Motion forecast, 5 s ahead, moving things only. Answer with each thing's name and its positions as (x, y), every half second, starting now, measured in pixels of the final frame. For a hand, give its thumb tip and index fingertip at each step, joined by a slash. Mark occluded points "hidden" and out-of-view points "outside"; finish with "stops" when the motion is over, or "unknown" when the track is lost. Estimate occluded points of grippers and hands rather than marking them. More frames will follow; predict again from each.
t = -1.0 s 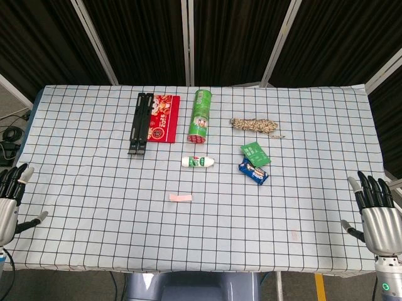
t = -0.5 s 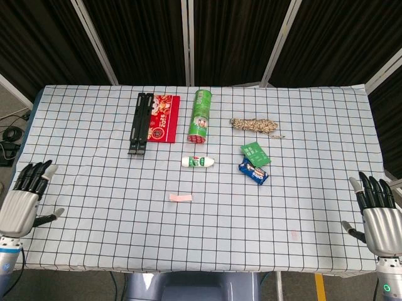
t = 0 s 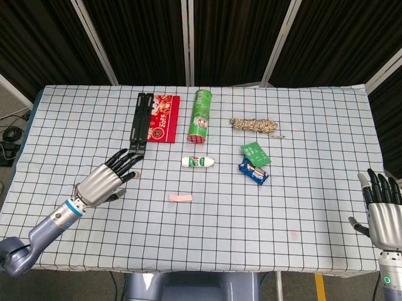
pink paper strip: (180, 198) (180, 198) (180, 198) (180, 198) (180, 198) (180, 198) (181, 191) (187, 169) (200, 162) (212, 166) (221, 167)
left robot hand: (125, 190)/(139, 175) (143, 195)/(163, 177) (160, 197)/(172, 187) (167, 198)/(178, 192) (171, 199)/(179, 194) (172, 198)/(178, 194) (175, 188)/(180, 185) (183, 162)/(187, 159) (195, 156)/(198, 152) (208, 160)/(211, 157) (216, 160)/(219, 157)
right robot hand: (349, 218)/(359, 174) (355, 217)/(366, 173) (357, 216)/(369, 172) (360, 216)/(373, 172) (362, 216)/(377, 172) (360, 216)/(374, 172) (343, 214)/(354, 172) (293, 201)/(292, 164) (254, 186)/(254, 163) (238, 180)/(240, 163) (231, 179)/(233, 163)

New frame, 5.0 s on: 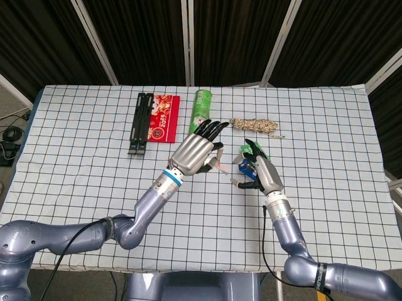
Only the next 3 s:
pink paper strip: (220, 167) (225, 166) (226, 165) (225, 164) (224, 155) (210, 151) hidden
light blue paper strip: hidden hidden hidden (227, 170) (235, 175) (239, 182) (237, 191)
left robot hand: (215, 160)/(219, 157) (220, 159)/(223, 157) (222, 159)/(225, 156) (222, 160)/(225, 157) (222, 152)/(225, 150) (203, 150)/(207, 141) (175, 167)/(182, 117)
right robot hand: (231, 179)/(233, 162) (228, 177)/(229, 164) (229, 174)/(229, 168) (231, 174)/(231, 170) (239, 178)/(239, 173) (243, 184)/(244, 175) (246, 197)/(252, 153)

